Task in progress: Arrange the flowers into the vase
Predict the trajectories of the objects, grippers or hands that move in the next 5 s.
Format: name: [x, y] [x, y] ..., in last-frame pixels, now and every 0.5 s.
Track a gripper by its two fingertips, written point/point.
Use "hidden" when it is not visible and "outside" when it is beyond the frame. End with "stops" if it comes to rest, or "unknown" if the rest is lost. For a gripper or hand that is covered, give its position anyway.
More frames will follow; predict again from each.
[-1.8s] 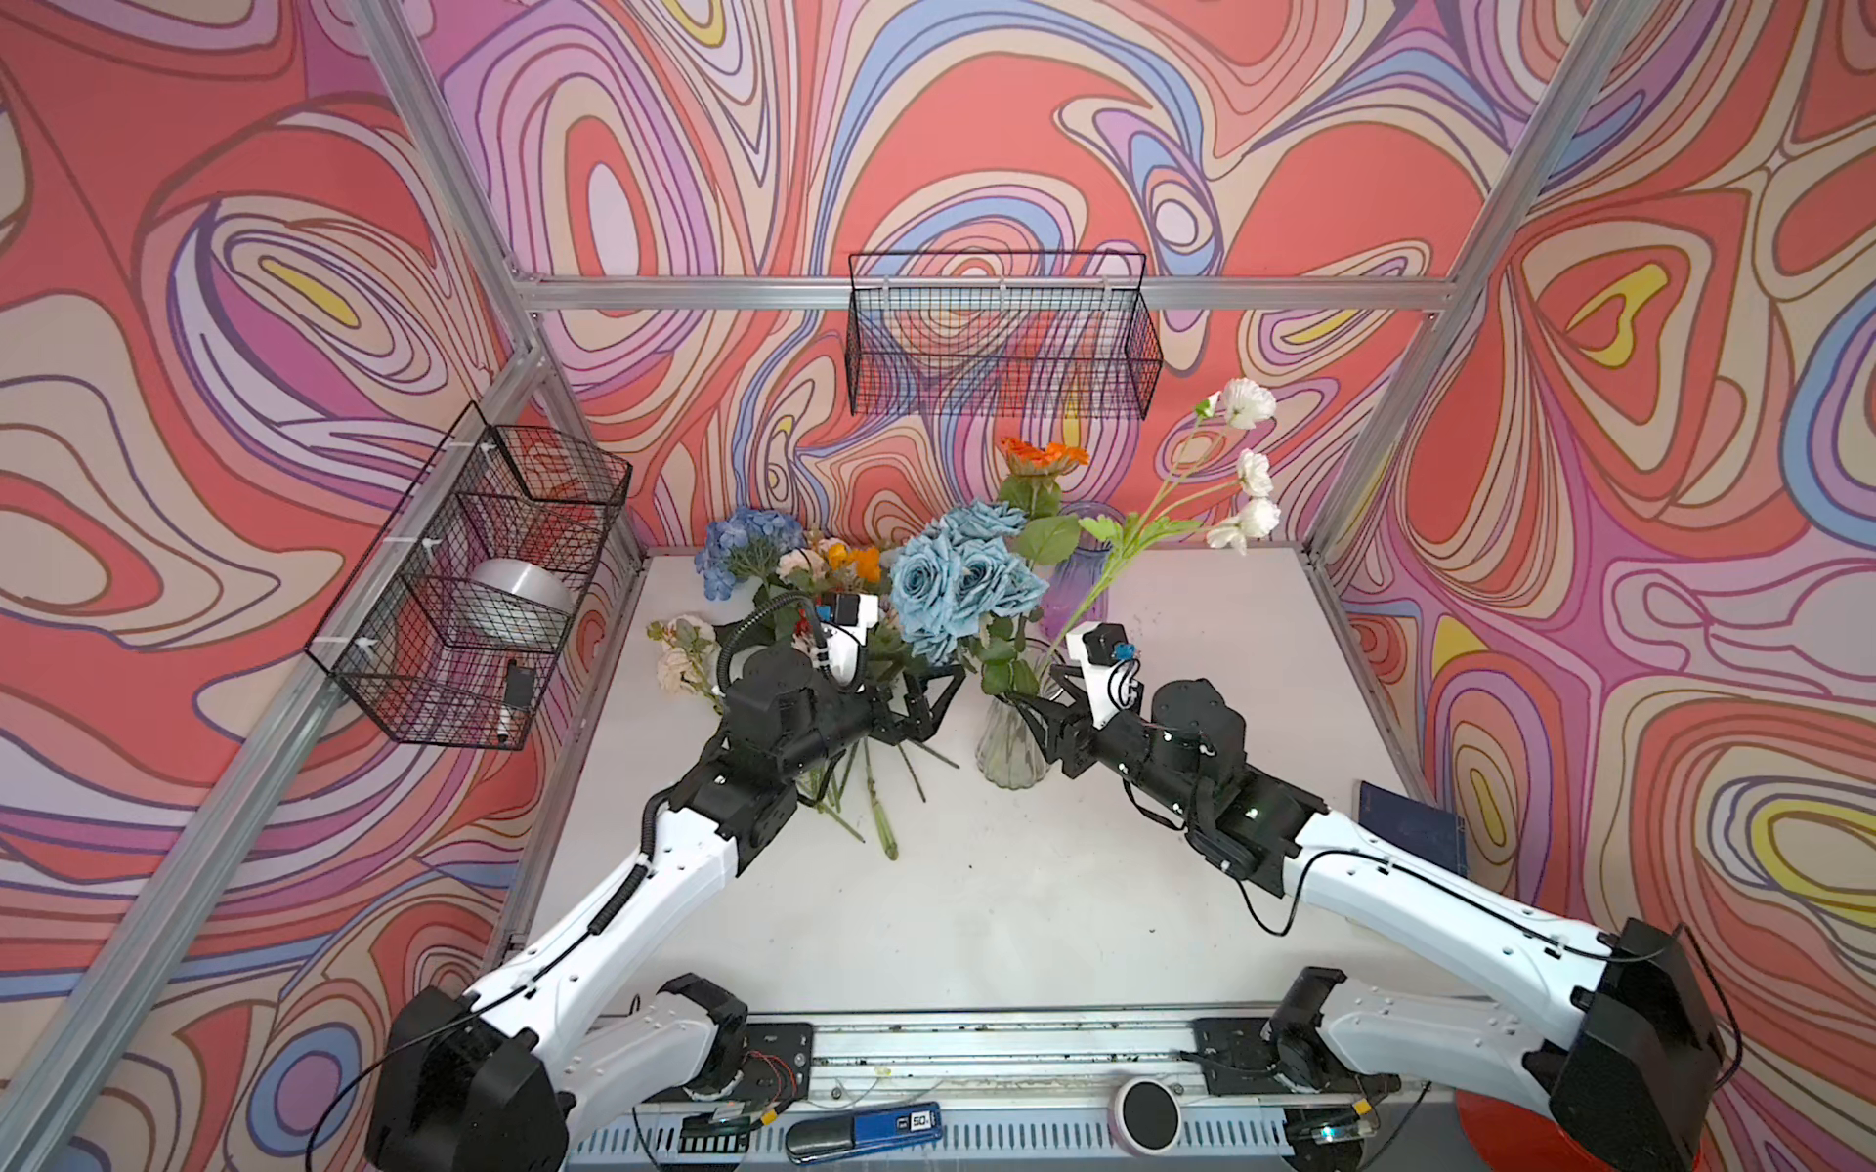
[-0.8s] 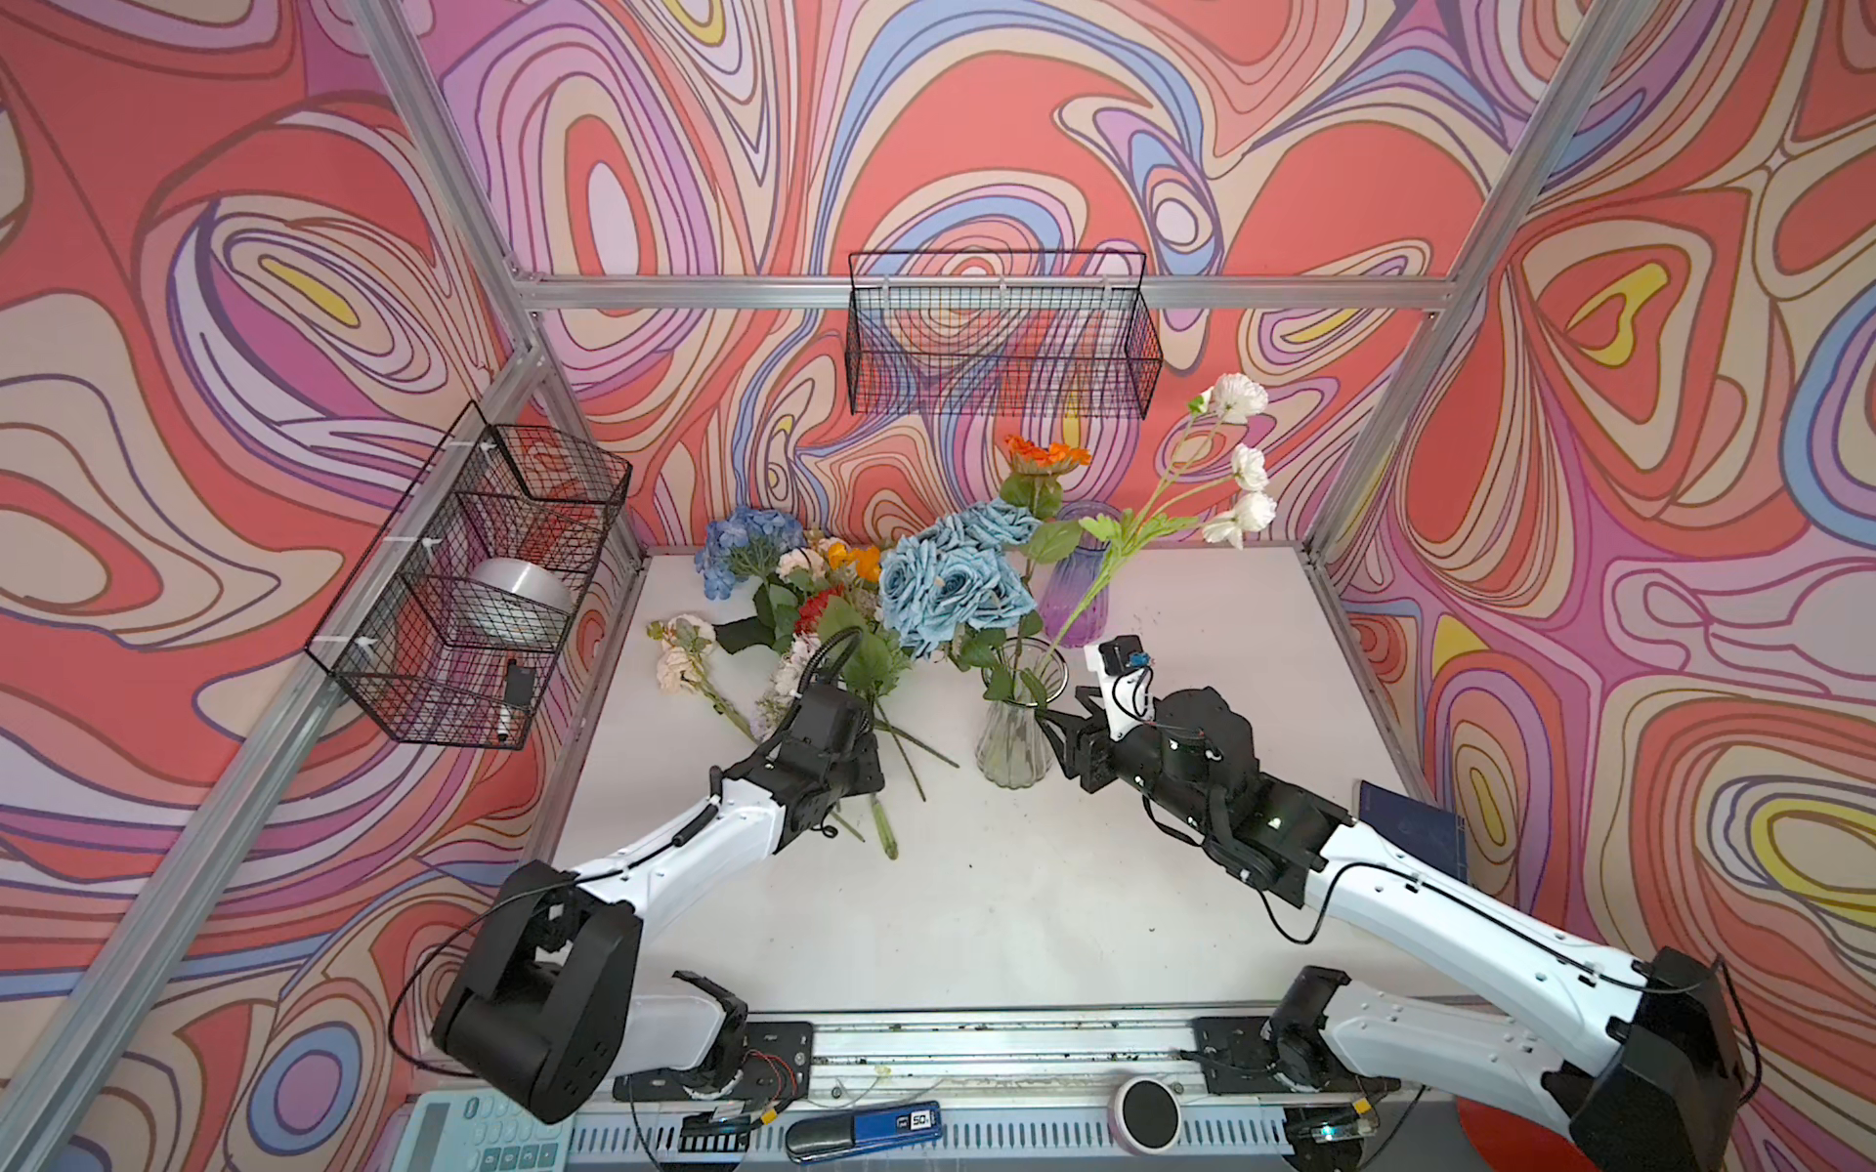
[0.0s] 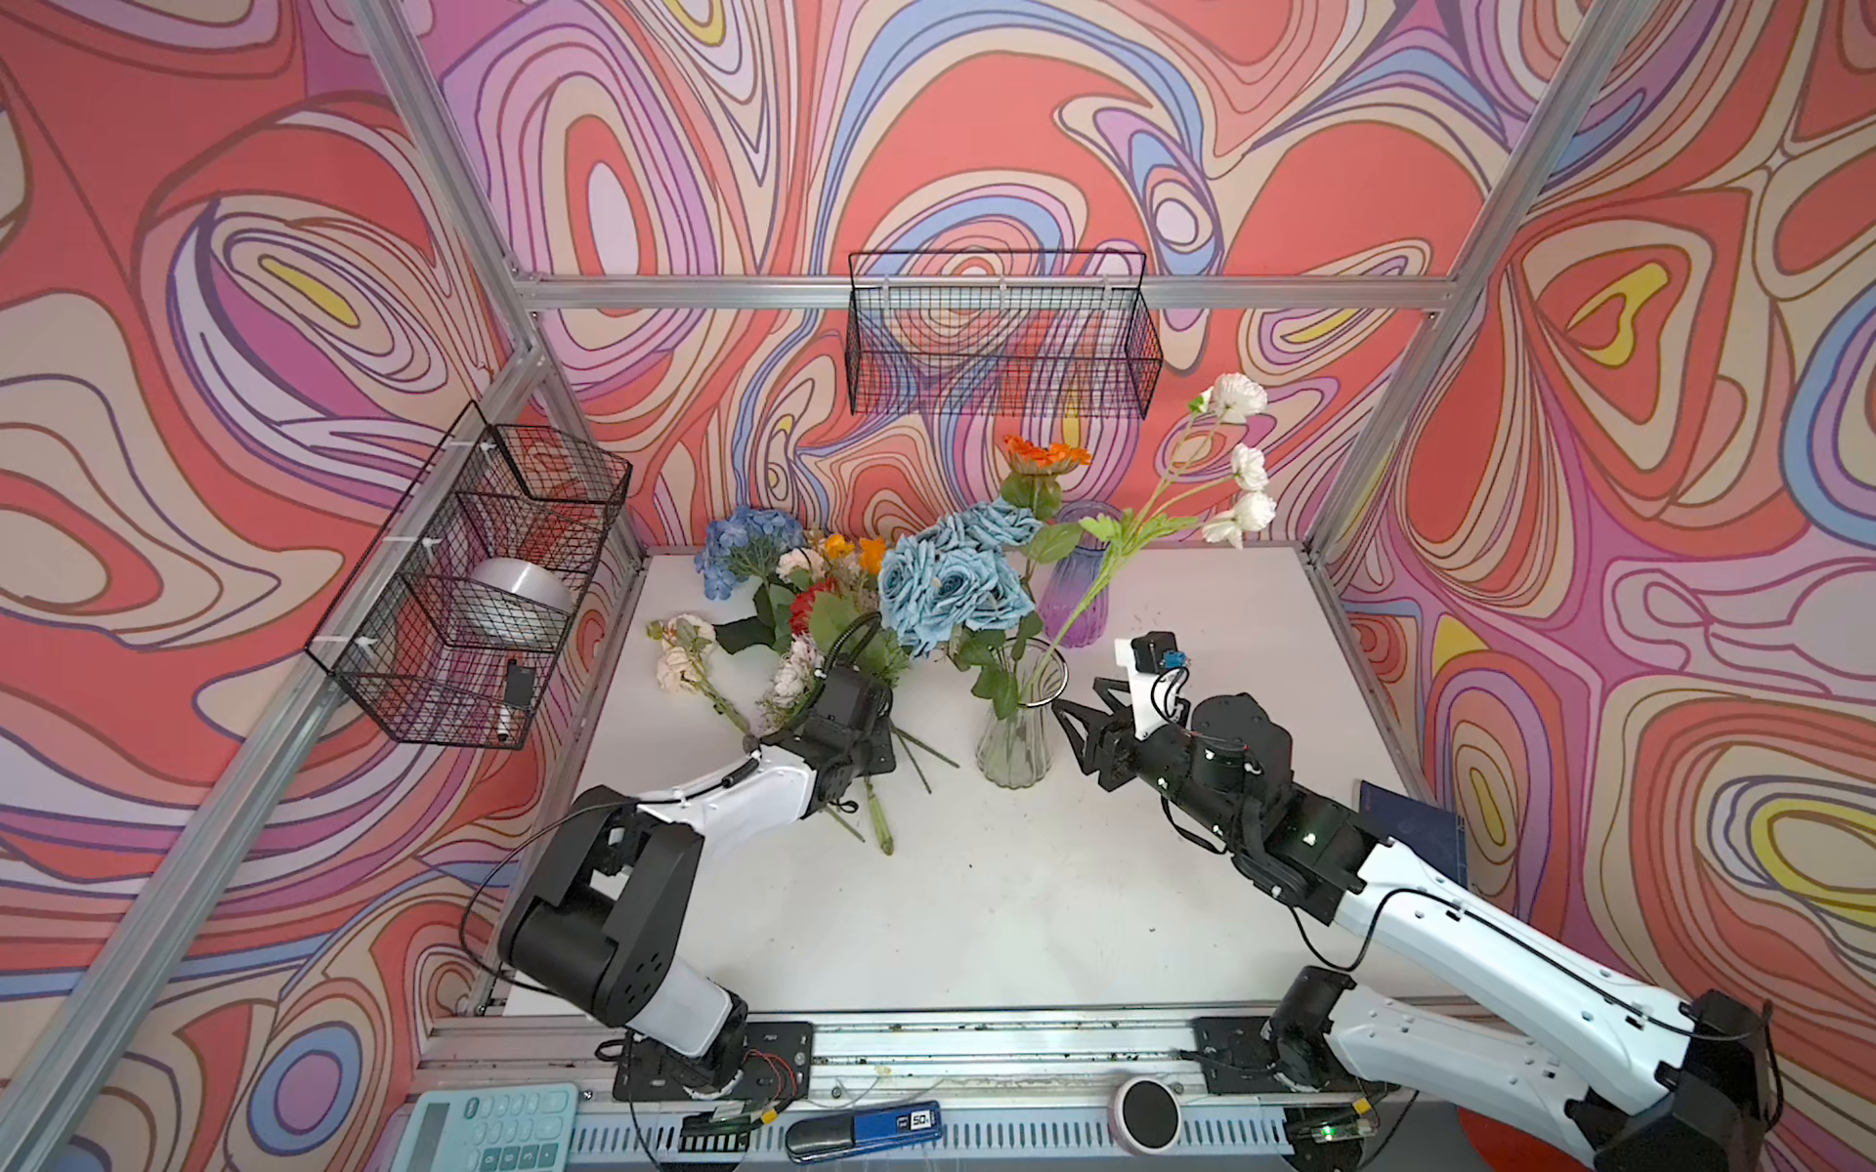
yellow-orange poppy stem: [862, 659] [850, 607] [806, 557] [744, 523] [825, 445] [1001, 444] [1074, 461] [1109, 500] [1156, 532] [1192, 513] [1171, 516]
robot's left gripper: [865, 739]/[869, 738] [830, 703]/[834, 703] [822, 672]/[826, 671] [796, 647]/[799, 645] [862, 610]/[865, 610] [972, 630]/[975, 632] [998, 649]/[1002, 652] [962, 621]/[1022, 676] [901, 701]/[968, 719] [940, 662]/[1009, 677] [928, 640]/[1001, 649]
robot's right gripper: [1054, 703]/[1094, 684] [1056, 700]/[1097, 682] [1057, 694]/[1098, 675] [1045, 670]/[1084, 646] [996, 619]/[1026, 587] [977, 613]/[997, 582] [972, 605]/[980, 593] [986, 618]/[988, 615] [1065, 647]/[1069, 645] [1146, 571]/[1152, 570] [1097, 547]/[1102, 546]

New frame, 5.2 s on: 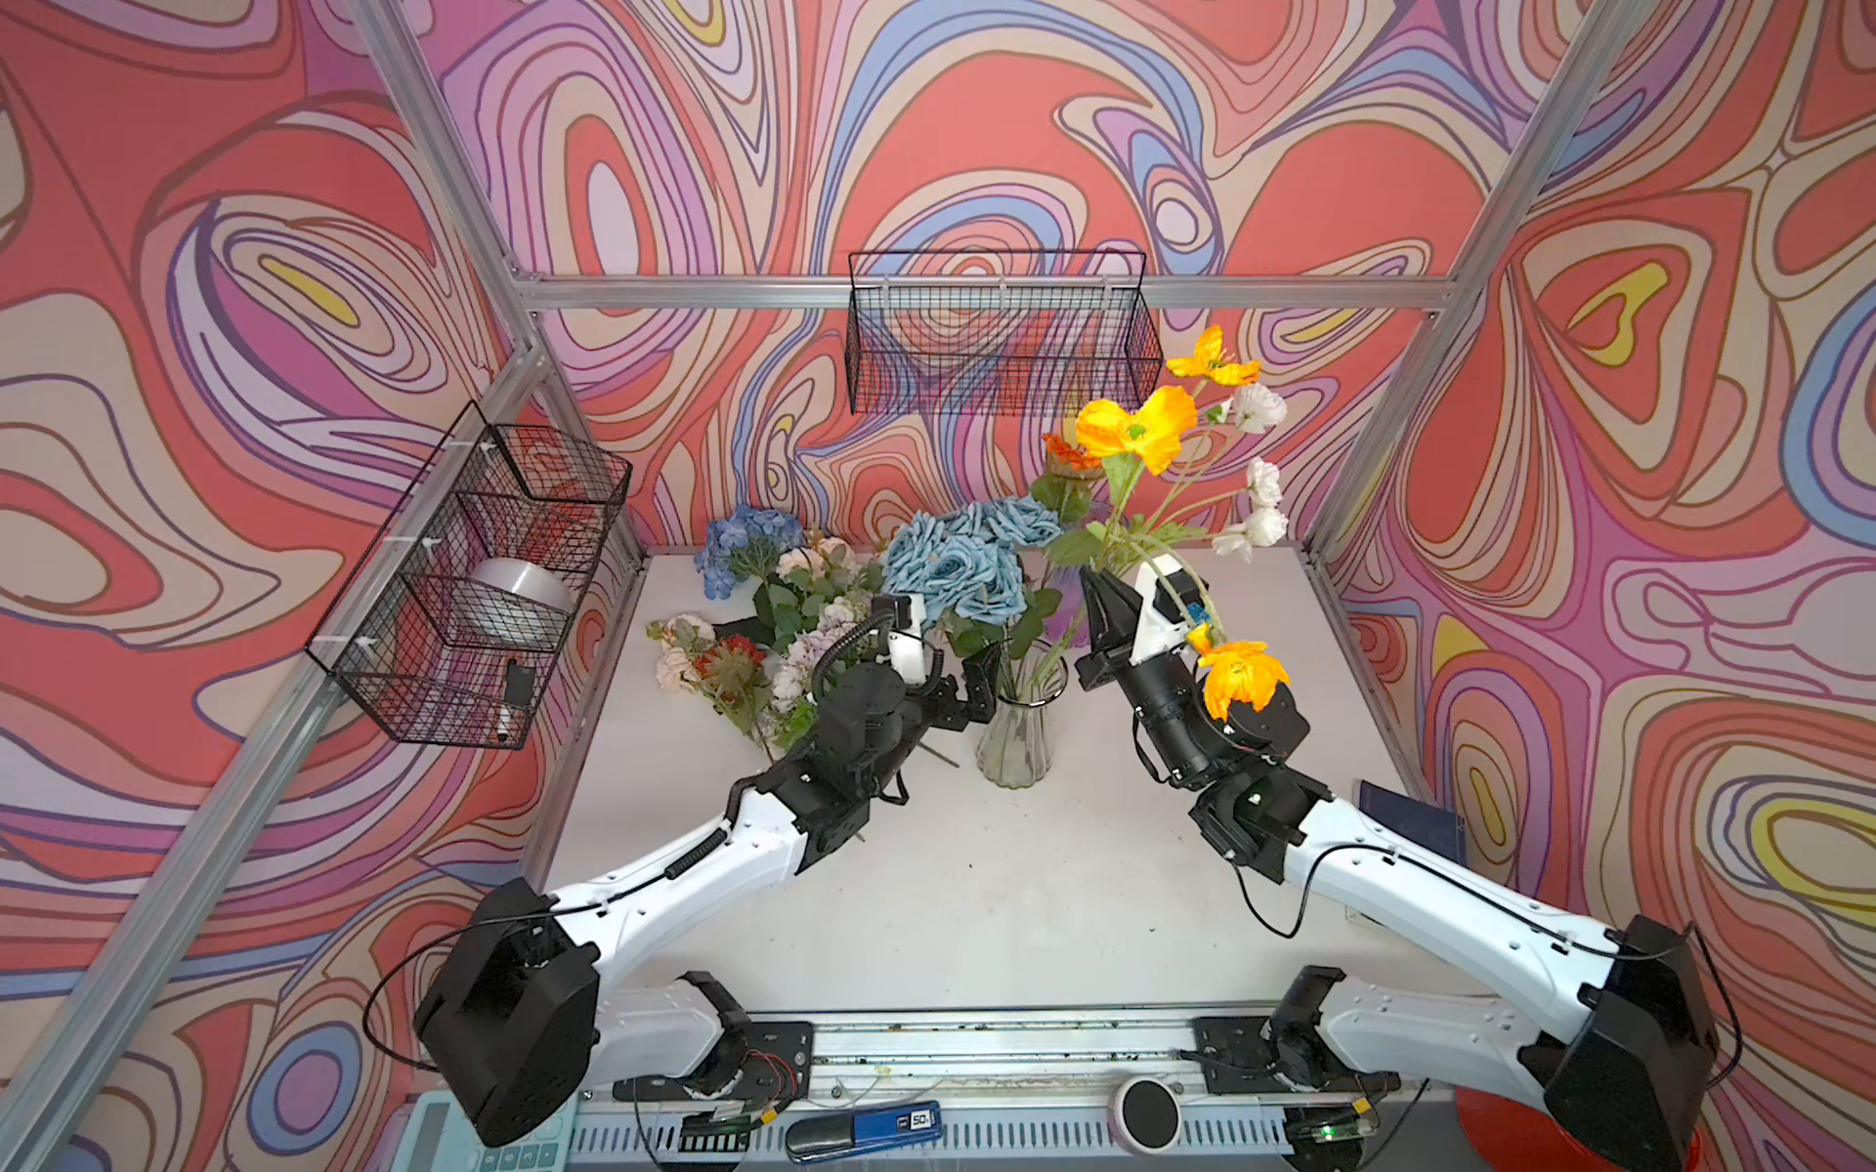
yellow-orange poppy stem: [1152, 530] [1136, 570] [1117, 589] [1095, 619] [1085, 632] [1080, 627] [1076, 621] [1136, 602] stops
robot's left gripper: [925, 638]/[997, 647] [920, 636]/[992, 643] [919, 639]/[992, 645] [918, 640]/[990, 647] [891, 648]/[962, 652] [831, 732]/[901, 722] [825, 779]/[889, 754] [831, 776]/[892, 750] [875, 754]/[926, 724] [878, 745]/[925, 709] [892, 732]/[919, 711]
robot's right gripper: [1084, 570]/[1089, 568] [1075, 621]/[1079, 619] [1053, 644]/[1057, 642] [1038, 662]/[1059, 654] [1054, 703]/[1093, 684] [1027, 771]/[1075, 746] [1010, 764]/[1064, 749] [1014, 732]/[1068, 722] [1014, 730]/[1067, 718] [1026, 739]/[1089, 723] [1057, 749]/[1121, 731]

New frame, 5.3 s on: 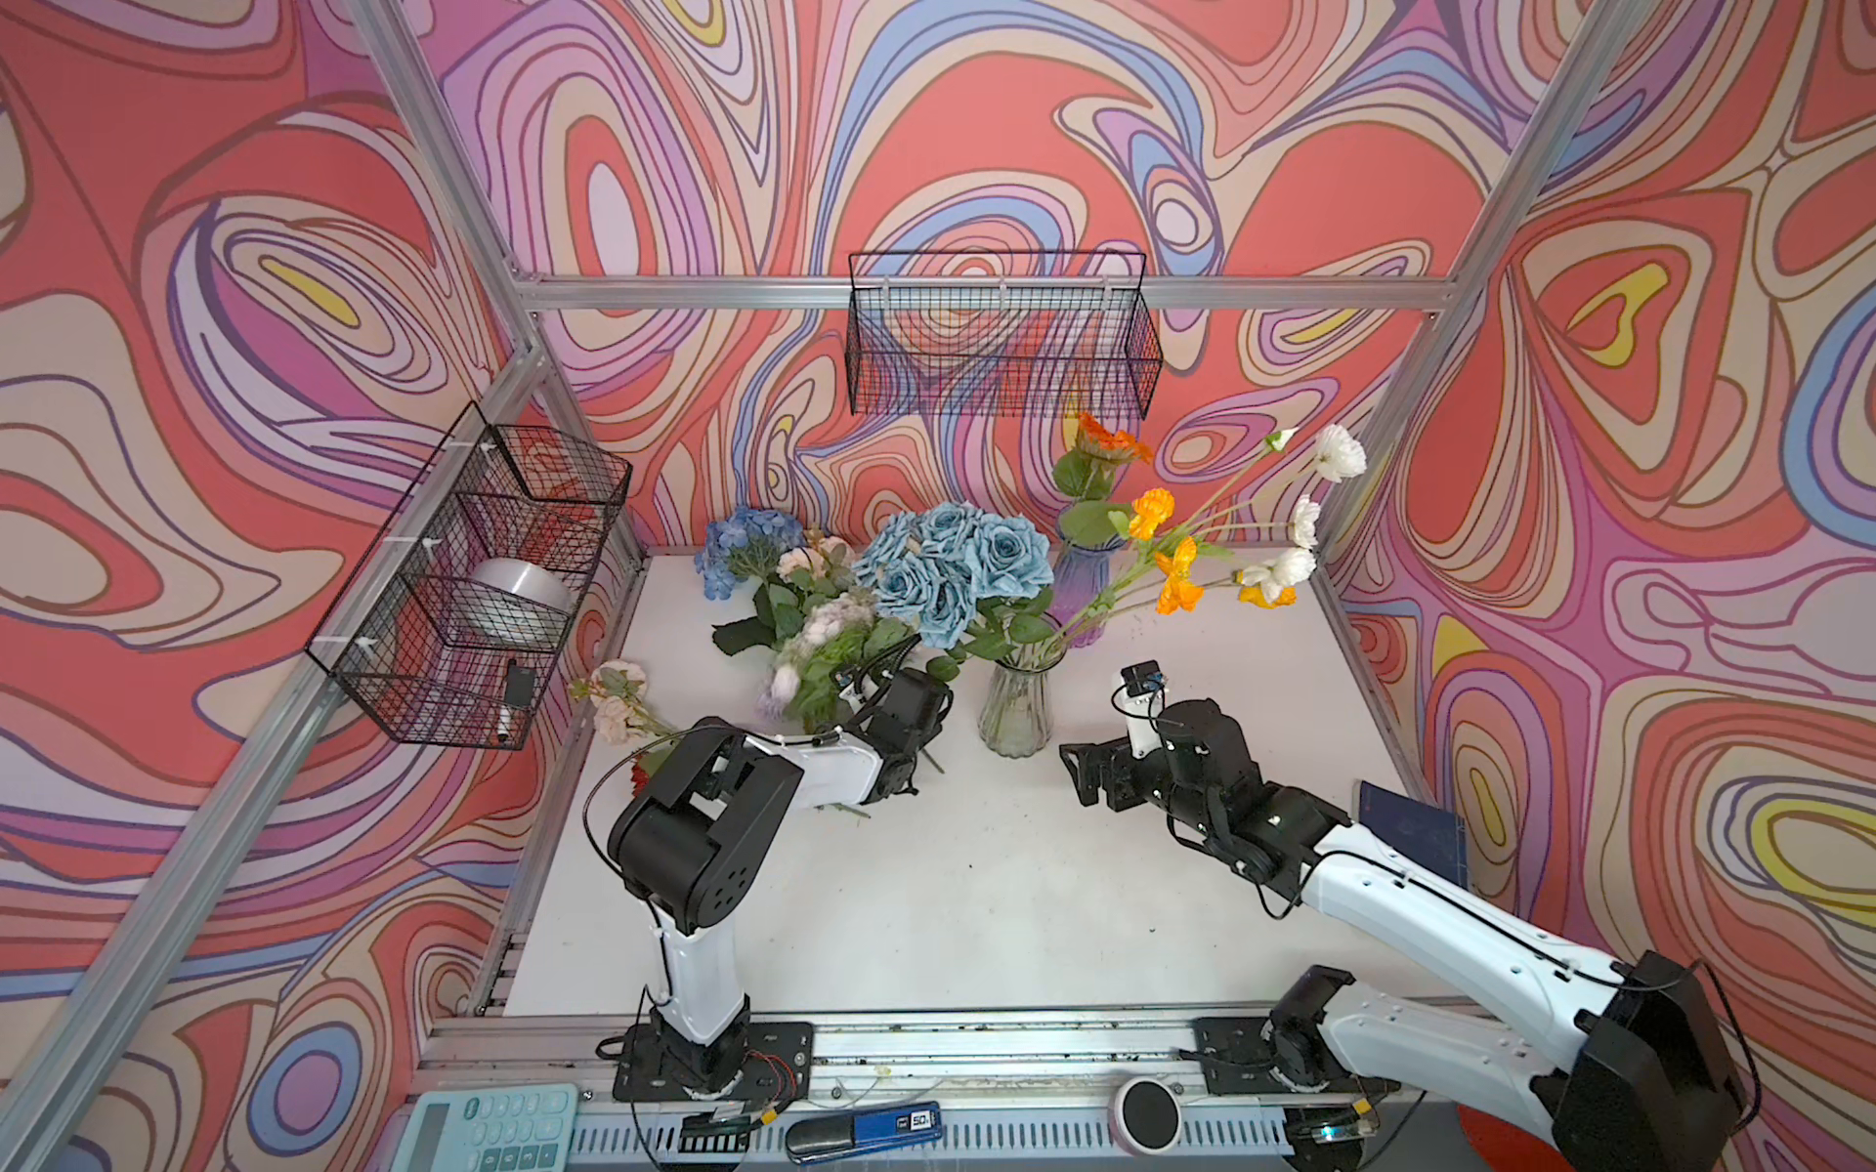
pale pink and lilac bouquet: [838, 662] [836, 659] [815, 650] [757, 593] [841, 542] [935, 493] [968, 499] [1021, 534] [1068, 584] [1056, 608] [1034, 595]
robot's left gripper: [901, 720]/[905, 716] [899, 728]/[904, 726] [861, 732]/[865, 730] [821, 669]/[826, 667] [866, 599]/[871, 600] [973, 612]/[978, 616] [998, 629]/[1003, 634] [960, 627]/[1028, 683] [927, 677]/[998, 709] [925, 607]/[985, 622] [948, 568]/[994, 579]
robot's right gripper: [1062, 749]/[1128, 730] [1068, 746]/[1134, 726] [1067, 734]/[1127, 711] [1065, 687]/[1111, 660] [1008, 623]/[1037, 593] [943, 623]/[969, 587] [956, 600]/[962, 593] [992, 619]/[995, 616] [1052, 671]/[1056, 668] [1046, 655]/[1050, 651] [1026, 629]/[1031, 625]

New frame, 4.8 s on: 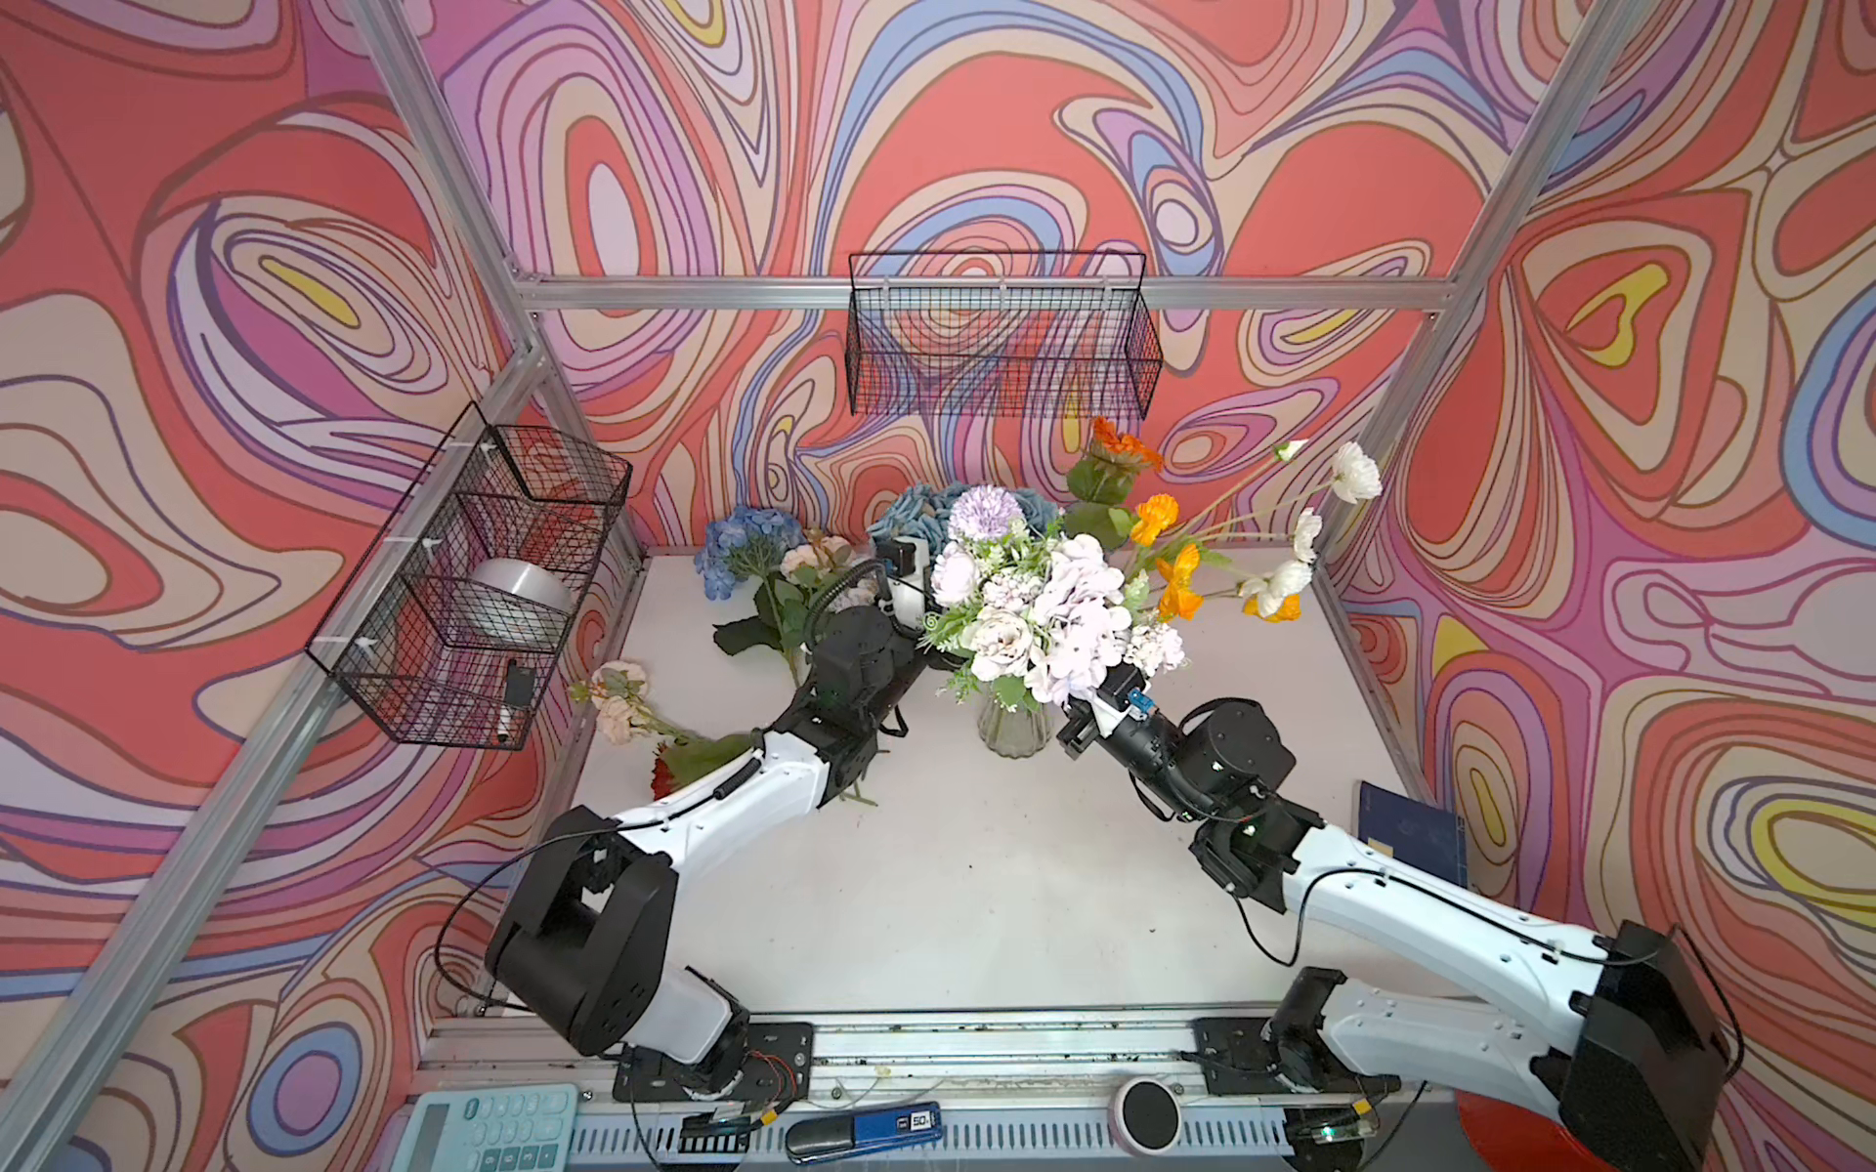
pale pink and lilac bouquet: [1041, 607] [1030, 586] [1034, 595] [1038, 611] [1035, 622] [1026, 627] [1021, 639] stops
robot's left gripper: [939, 577]/[986, 588] [953, 569]/[999, 581] [953, 564]/[999, 577] [950, 566]/[996, 578] [949, 572]/[994, 586] [946, 571]/[992, 585] [942, 576]/[990, 590] [915, 579]/[985, 600] [812, 628]/[889, 627] [761, 719]/[823, 695] [765, 679]/[801, 665]
robot's right gripper: [1028, 645]/[1032, 641] [1011, 610]/[1015, 606] [1018, 637]/[1022, 634] [1016, 649]/[1020, 645] [1016, 674]/[1039, 653] [1026, 670]/[1055, 645] [1033, 663]/[1035, 661] [1034, 675]/[1036, 674] [1041, 711]/[1071, 685] [1058, 758]/[1090, 740] [1049, 753]/[1112, 744]

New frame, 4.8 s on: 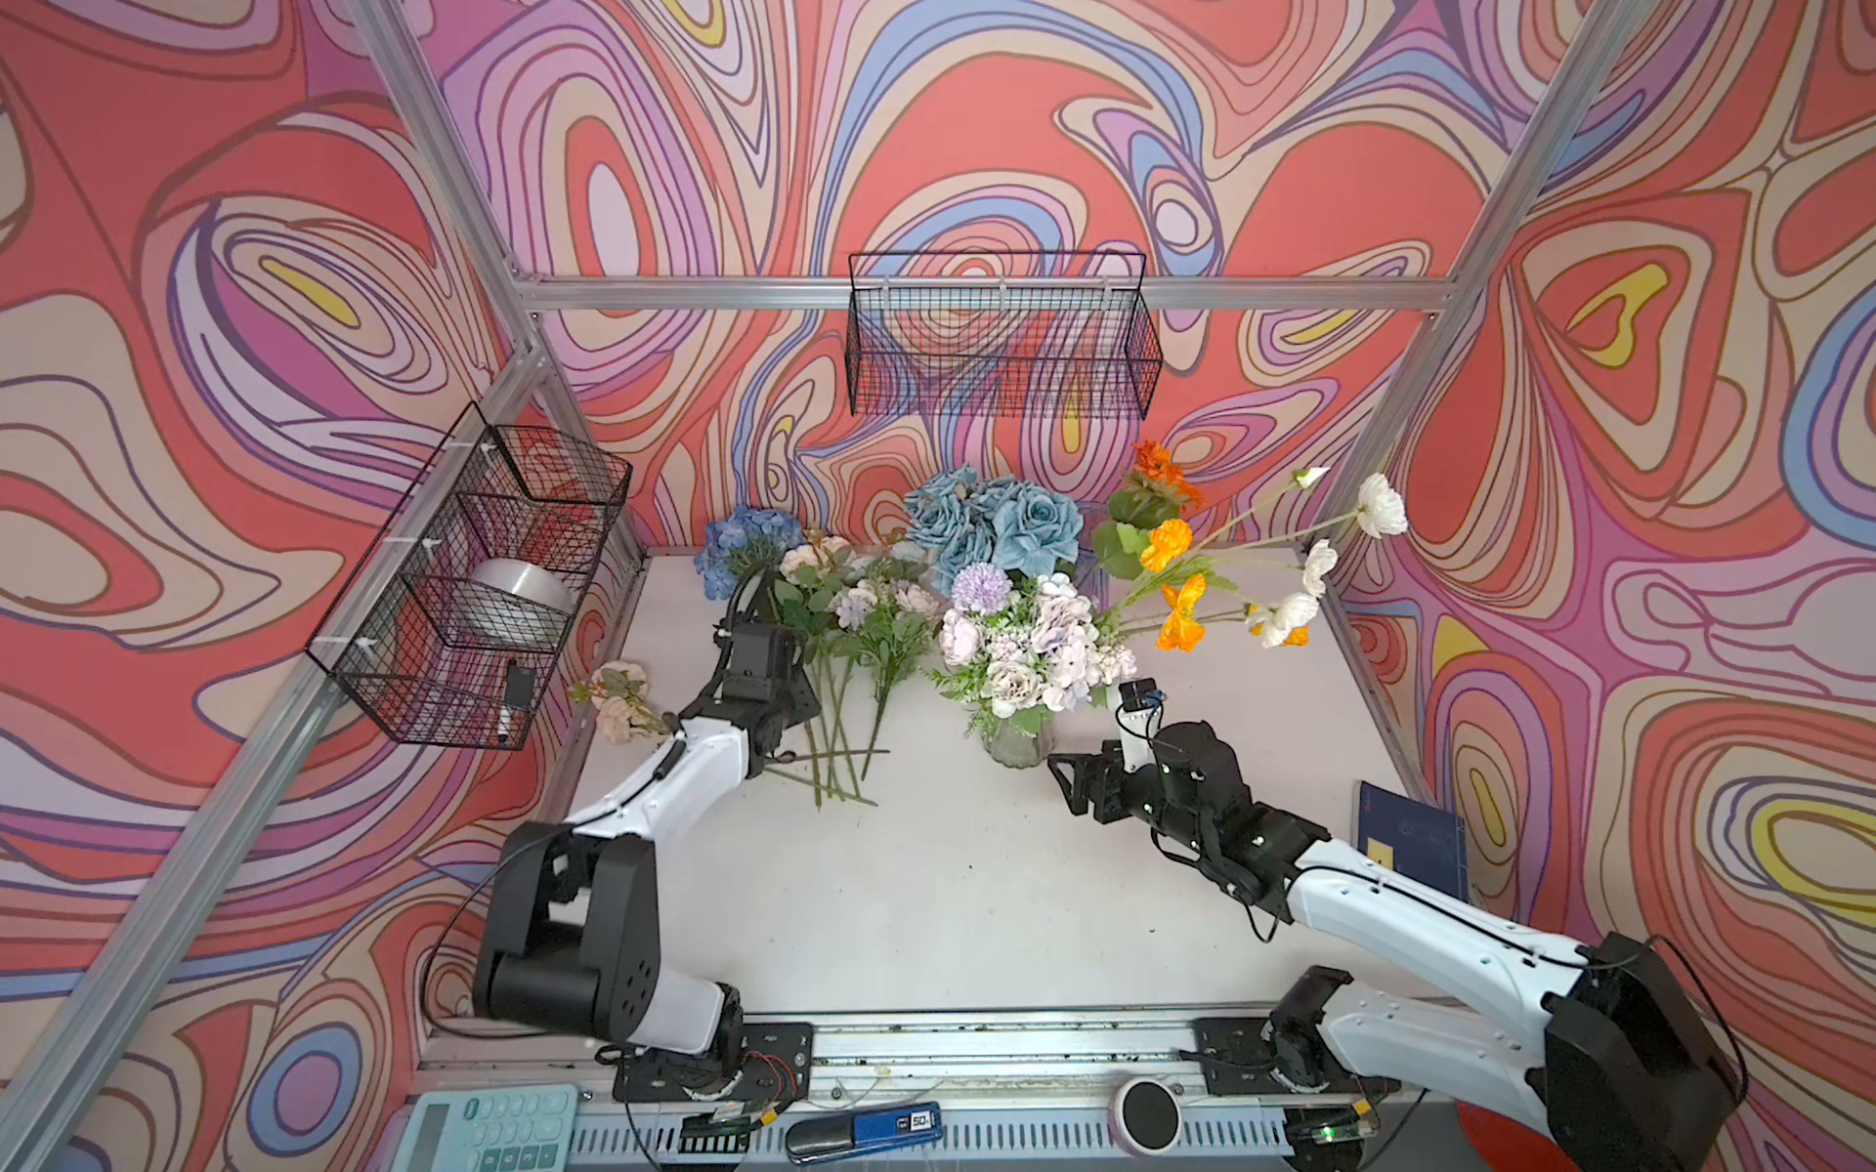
peach rose stem: [815, 618] [815, 618] [815, 618] [815, 618] [803, 604] [780, 557] [764, 496] [849, 441] [1013, 444] [1104, 463] [1146, 492]
robot's left gripper: [764, 701]/[801, 685] [786, 690]/[817, 680] [818, 692]/[841, 686] [832, 692]/[836, 691] [822, 681]/[826, 680] [834, 671]/[837, 670] [823, 623]/[826, 623] [893, 600]/[897, 602] [1020, 647]/[1023, 650] [1037, 655]/[1040, 658] [940, 664]/[1007, 707]
robot's right gripper: [1049, 759]/[1102, 748] [1051, 740]/[1116, 733] [1049, 740]/[1115, 733] [1049, 737]/[1115, 730] [1057, 724]/[1124, 717] [1072, 708]/[1138, 697] [1069, 708]/[1124, 682] [1038, 635]/[1068, 599] [1012, 621]/[1026, 592] [1015, 624]/[1016, 622] [1065, 655]/[1067, 653]

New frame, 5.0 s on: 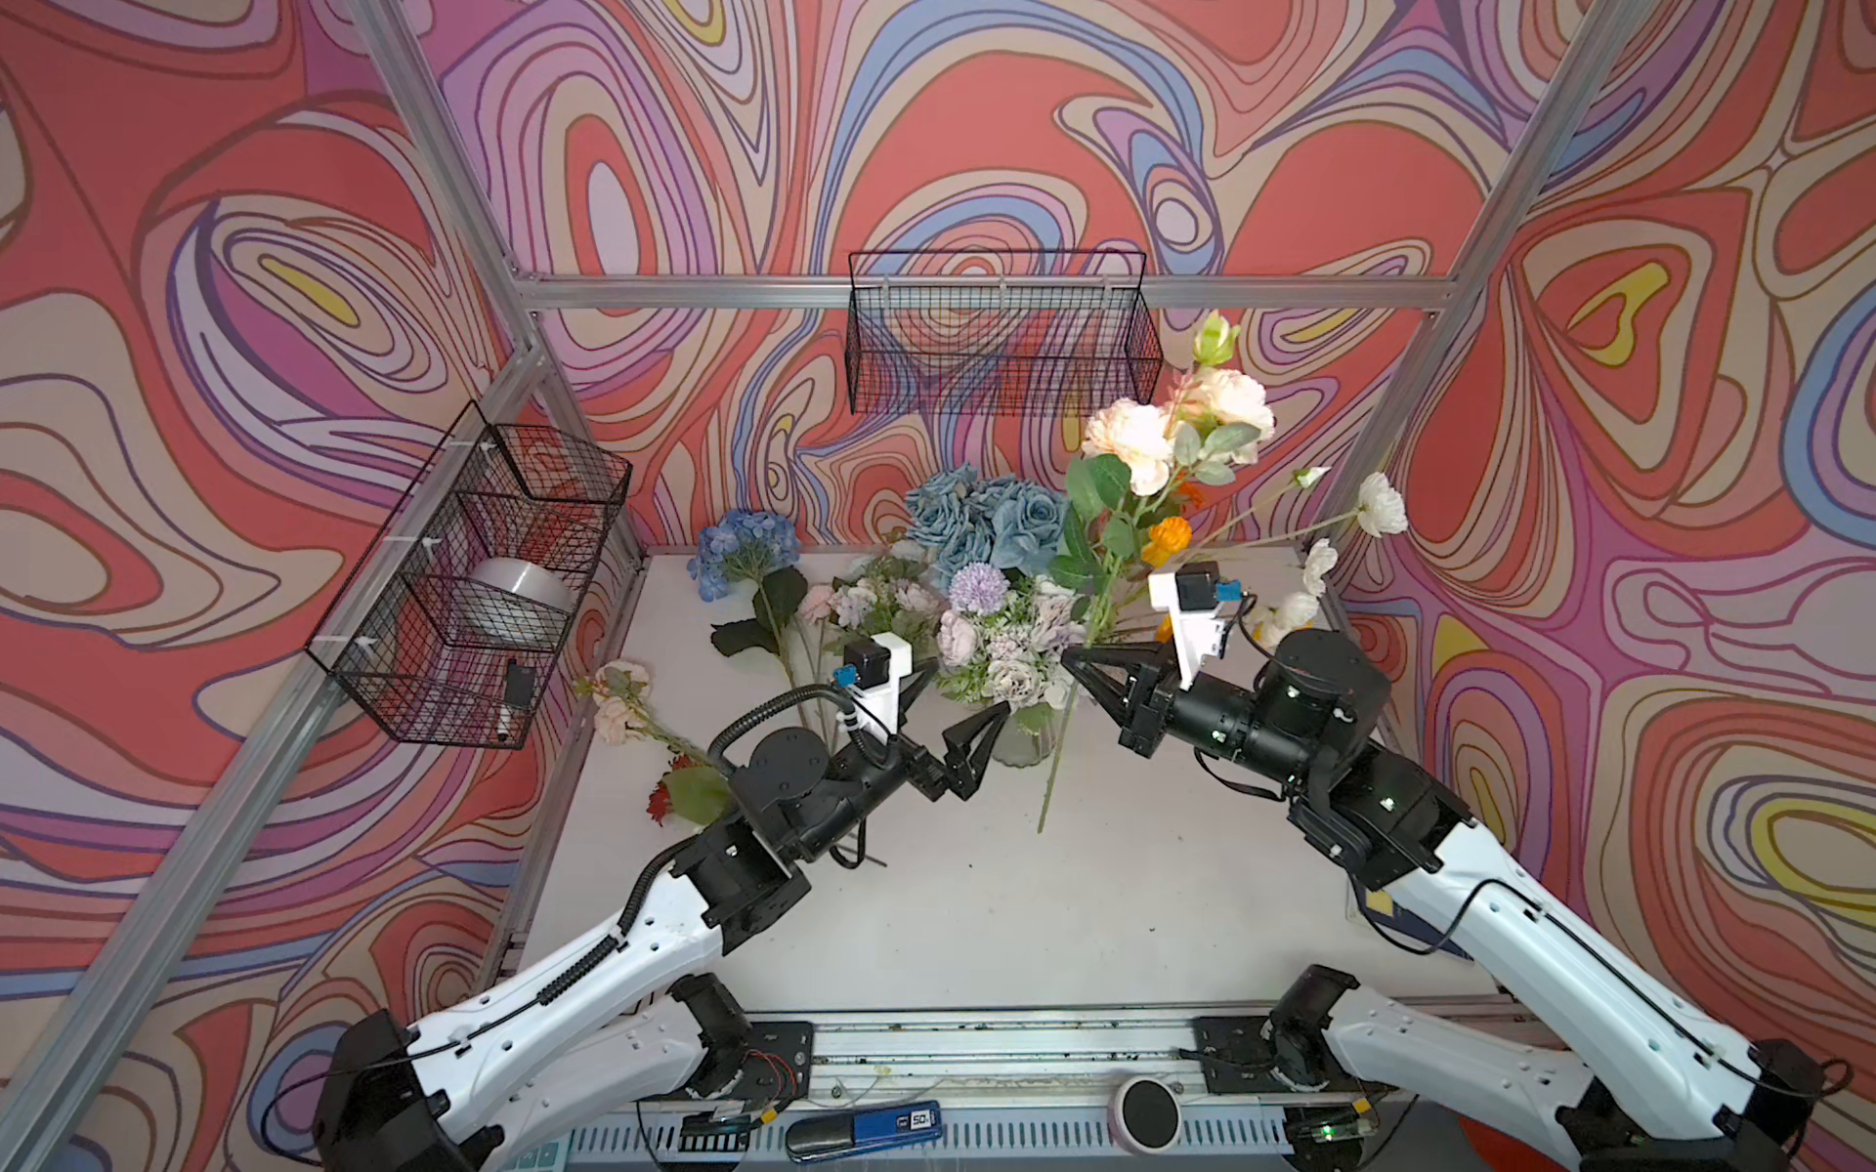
yellow-orange poppy stem: [1158, 618] [1161, 617] [1163, 616] [1145, 618] [1117, 624] [1104, 627] [1100, 631] [1094, 620] [1098, 618] stops
pale pink and lilac bouquet: [1026, 650] [1030, 641] [1034, 632] [1012, 626] [989, 623] stops
peach rose stem: [1146, 492] [1203, 502] [1261, 511] [1304, 509] [1335, 510] [1341, 521] [1301, 538] [1255, 544] [1180, 557] [1154, 597] [1140, 635]
robot's left gripper: [940, 664]/[1007, 707] [962, 710]/[1033, 743] [1004, 648]/[1087, 677] [954, 624]/[1039, 640] [930, 628]/[1012, 637] [913, 633]/[990, 640] stops
robot's right gripper: [1064, 655]/[1067, 653] [1163, 661]/[1168, 660] [1169, 641]/[1173, 639] [1161, 622]/[1165, 620] [1170, 596]/[1175, 593] [1158, 589]/[1162, 586] [1128, 621]/[1131, 618] [1083, 595]/[1087, 590] [1055, 605]/[1058, 601] [1046, 644]/[1050, 641] [1056, 660]/[1076, 643]

